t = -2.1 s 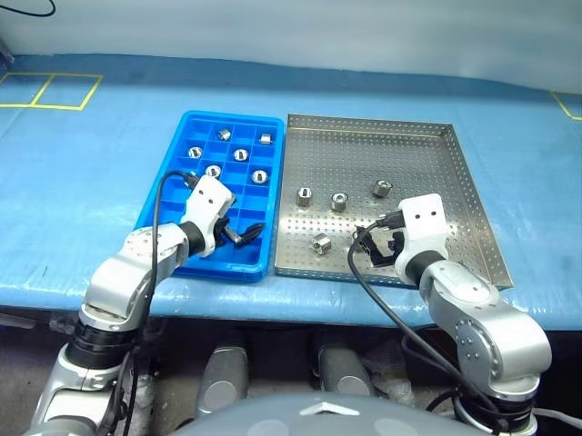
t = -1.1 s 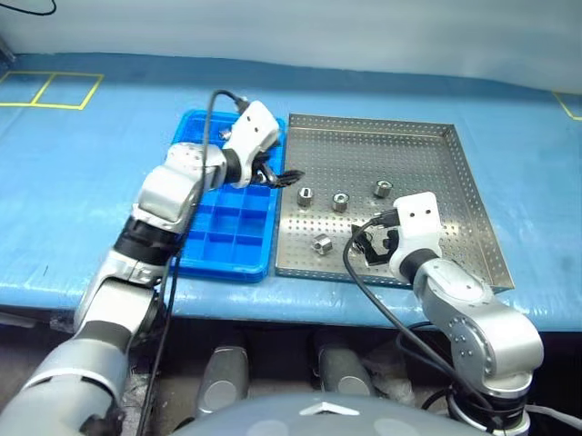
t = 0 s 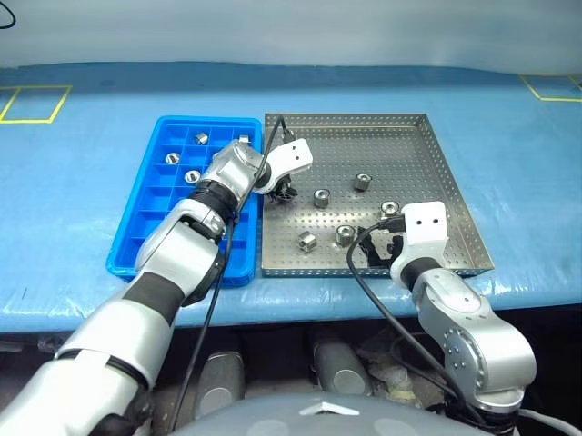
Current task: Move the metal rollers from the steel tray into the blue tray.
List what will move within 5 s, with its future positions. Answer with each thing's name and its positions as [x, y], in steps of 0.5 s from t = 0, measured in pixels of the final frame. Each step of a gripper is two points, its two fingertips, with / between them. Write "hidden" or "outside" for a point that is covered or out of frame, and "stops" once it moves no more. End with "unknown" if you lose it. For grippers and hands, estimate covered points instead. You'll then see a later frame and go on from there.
metal roller: [285, 192] [246, 144] [184, 184] hidden [166, 200] [156, 204] [160, 203] [176, 197] [192, 191] [181, 194] [169, 199]
metal roller: [322, 198] [323, 198] [342, 202] [342, 202] [334, 200] [321, 199] [287, 199] [239, 198] [191, 197] [186, 210] [181, 221]
metal roller: [306, 242] [307, 242] [324, 243] [324, 244] [317, 243] [305, 241] hidden hidden hidden hidden hidden
metal roller: [363, 183] [364, 183] [385, 189] [385, 189] [376, 187] [359, 181] [361, 182] [375, 186] [389, 191] [380, 188] [369, 184]
metal roller: [389, 211] hidden [410, 220] [410, 220] [403, 216] [387, 209] [388, 210] [401, 216] [415, 223] [406, 219] [396, 214]
metal roller: [345, 235] [346, 235] hidden hidden [351, 236] [343, 233] [345, 234] [356, 238] [366, 242] [360, 239] [351, 236]
left gripper: [283, 183]/[296, 194] [242, 135]/[259, 144] [175, 181]/[194, 183] [180, 171]/[215, 174] [267, 167]/[302, 181] [317, 182]/[340, 204] [284, 190]/[305, 208] [233, 191]/[256, 202] [183, 193]/[207, 195] [215, 203]/[238, 214] [257, 211]/[278, 231]
right gripper: [359, 227]/[404, 221] [344, 224]/[387, 213] [301, 227]/[340, 208] [296, 235]/[333, 213] [309, 238]/[347, 218] [327, 239]/[368, 224] [317, 239]/[356, 221] [290, 237]/[325, 212] [262, 235]/[294, 203] [281, 241]/[313, 212] [304, 244]/[340, 221]

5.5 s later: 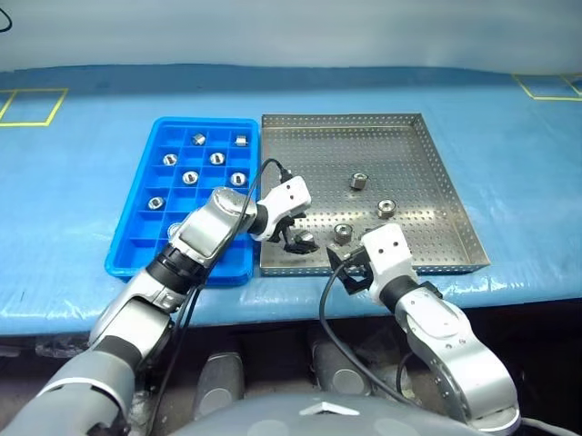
metal roller: [156, 203] [154, 204] [161, 201] [195, 187] [197, 187] hidden [165, 200] [165, 201] [172, 198] [171, 198] [185, 193]
metal roller: [176, 232] hidden hidden [212, 217] [214, 216] hidden [185, 228] [184, 229] [191, 226] [190, 226] [202, 222]
metal roller: [306, 240] [283, 213] [251, 192] [185, 216] [179, 230] hidden [146, 255] [145, 255] [152, 251] [151, 251] [162, 244]
metal roller: [358, 181] [356, 180] [364, 183] [397, 194] [399, 195] [393, 193] [367, 184] [366, 183] [368, 184] [346, 180] [258, 162]
metal roller: [386, 209] [384, 208] [391, 212] [422, 227] [425, 228] [419, 225] [396, 213] hidden hidden hidden [413, 221]
metal roller: [343, 233] [341, 233] [346, 234] [374, 244] [376, 245] [371, 243] [350, 236] [348, 235] [355, 237] [354, 236] [366, 241]
left gripper: [298, 218]/[318, 247] [279, 202]/[298, 220] [247, 184]/[267, 193] [176, 212]/[198, 214] [175, 213]/[210, 218] [228, 177]/[268, 189] [311, 184]/[342, 214] [318, 222]/[343, 258] [311, 222]/[338, 256] [291, 213]/[321, 243] [252, 211]/[286, 233]
right gripper: [327, 247]/[367, 231] [318, 244]/[357, 225] [301, 243]/[337, 219] [266, 248]/[295, 214] [262, 251]/[289, 217] [295, 241]/[328, 216] [374, 208]/[422, 204] [361, 179]/[405, 176] [352, 178]/[387, 177] [336, 180]/[357, 177] [250, 167]/[268, 157]

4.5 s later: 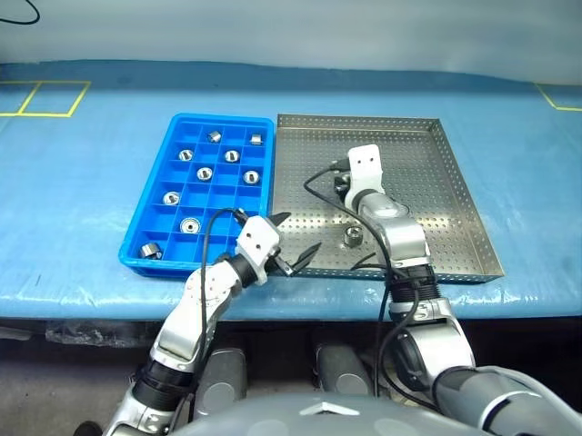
metal roller: [171, 198] [185, 193] [190, 192] [198, 189] [208, 186] [218, 183] [207, 186] [194, 190] [180, 194] [183, 193] [191, 191]
metal roller: [190, 226] [202, 222] [206, 220] [213, 218] [222, 215] [231, 213] [222, 215] [210, 219] [198, 223] [200, 222] [207, 219]
metal roller: [151, 251] [162, 244] [167, 243] [174, 239] [182, 234] [190, 229] [181, 234] [170, 241] [158, 247] [161, 245] [168, 241]
metal roller: [346, 180] [258, 162] [257, 187] [260, 188] [263, 189] [266, 189] [255, 194] [242, 194] [229, 194] [232, 194] [239, 193]
metal roller: hidden [413, 221] [418, 224] [427, 230] [438, 236] [448, 243] [437, 236] [424, 227] [410, 219] [371, 206] [319, 197]
metal roller: [354, 236] [366, 241] [369, 244] [376, 248] [386, 253] [395, 257] [386, 252] [374, 246] [363, 240] hidden hidden
left gripper: [291, 213]/[321, 243] [252, 211]/[286, 233] [244, 215]/[283, 233] [236, 217]/[275, 236] [226, 221]/[265, 238] [216, 225]/[255, 241] [233, 222]/[270, 240] [253, 217]/[287, 240] [273, 213]/[305, 240] [258, 212]/[292, 237] [238, 215]/[275, 235]
right gripper: [336, 180]/[357, 177] [250, 167]/[268, 157] [248, 191]/[267, 183] [250, 192]/[269, 184] [251, 192]/[272, 184] [253, 193]/[275, 184] [284, 191]/[323, 187] [338, 202]/[377, 200] [392, 213]/[431, 213] [355, 202]/[384, 201] [308, 196]/[330, 192]

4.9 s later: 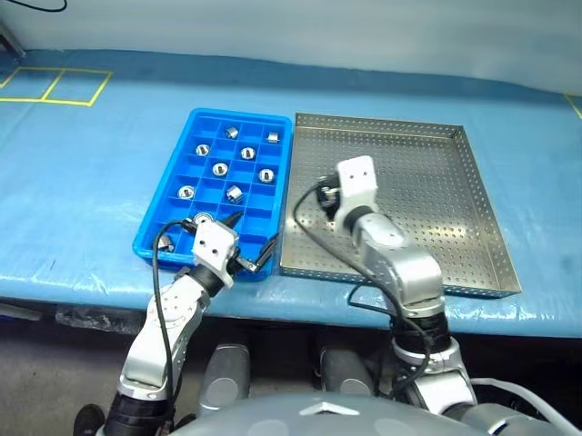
metal roller: [186, 193] [209, 184] [209, 184] [206, 185] [200, 186] [200, 186] [205, 186] [221, 182] [236, 179] hidden hidden
metal roller: [203, 221] [224, 214] [224, 214] [223, 214] [218, 213] [218, 213] [224, 212] [237, 210] [251, 207] hidden hidden
metal roller: [165, 243] [184, 233] [186, 232] [186, 232] [182, 234] [182, 235] [186, 234] [200, 229] [213, 224] hidden hidden
metal roller: [235, 193] [256, 191] [256, 191] [253, 189] [247, 188] [247, 188] [252, 188] [267, 187] [282, 186] [274, 187] [250, 189]
metal roller: [331, 193] [269, 213] [280, 224] [276, 219] [275, 214] [275, 214] [279, 214] [292, 214] [306, 215] [299, 216] [278, 216]
metal roller: hidden [387, 251] [387, 251] hidden [375, 243] [372, 243] [350, 235] [308, 230] [267, 224] [254, 230] [239, 239]
left gripper: [242, 212]/[278, 233] [223, 226]/[261, 243] [227, 225]/[265, 242] [236, 218]/[273, 241] [247, 216]/[280, 240] [250, 217]/[283, 240] [247, 218]/[283, 241] [222, 221]/[262, 240] [197, 224]/[241, 240] [197, 207]/[240, 222] [202, 181]/[244, 196]
right gripper: [321, 192]/[343, 188] [258, 215]/[279, 206] [269, 226]/[292, 217] [324, 214]/[364, 207] [351, 230]/[389, 227] [357, 237]/[385, 235] [339, 235]/[361, 231] [299, 232]/[320, 225] [259, 229]/[278, 219] [278, 220]/[303, 212] [313, 206]/[348, 200]

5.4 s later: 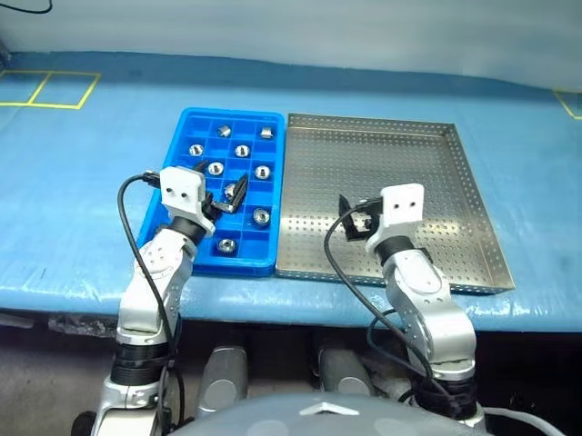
left gripper: [206, 161]/[246, 174] [197, 165]/[239, 174] [198, 167]/[239, 177] [199, 169]/[240, 178] [201, 169]/[242, 179] [203, 169]/[244, 180] [207, 170]/[246, 181] [209, 170]/[248, 182] [208, 174]/[247, 185] stops
right gripper: [341, 194]/[385, 190] [353, 197]/[399, 197] [353, 201]/[399, 201] [349, 202]/[395, 202] [350, 201]/[394, 201] [350, 200]/[395, 200] [349, 199]/[393, 199] [348, 202]/[392, 202] stops

